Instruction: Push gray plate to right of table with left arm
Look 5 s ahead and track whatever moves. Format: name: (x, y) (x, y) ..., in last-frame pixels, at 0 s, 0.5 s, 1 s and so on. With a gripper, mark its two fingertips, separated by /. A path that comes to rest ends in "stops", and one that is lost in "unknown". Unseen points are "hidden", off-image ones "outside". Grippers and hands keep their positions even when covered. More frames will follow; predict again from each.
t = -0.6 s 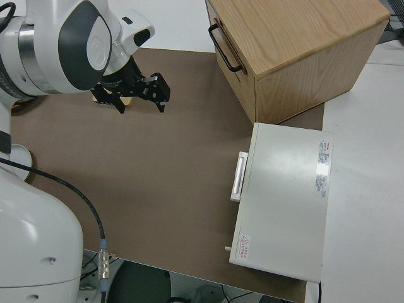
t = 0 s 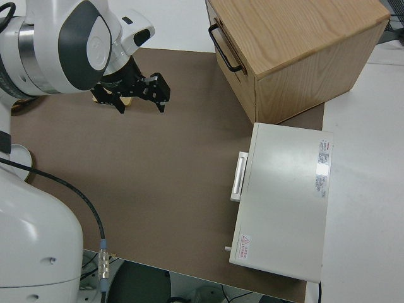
gray plate: (9, 166) (9, 166) (9, 166) (9, 166) (9, 166) (9, 166) (10, 166) (11, 165) (20, 163) (39, 159) (67, 160)
left gripper: outside outside outside outside outside outside outside outside outside (30, 158)/(32, 156) (50, 163)/(51, 160)

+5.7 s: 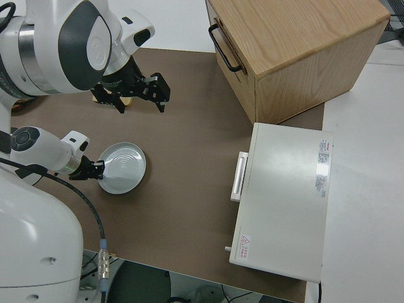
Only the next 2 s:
left gripper: (102, 177)/(104, 172) (109, 178)/(110, 172) (85, 161)/(80, 158) (53, 141)/(41, 140) (21, 120)/(1, 122)

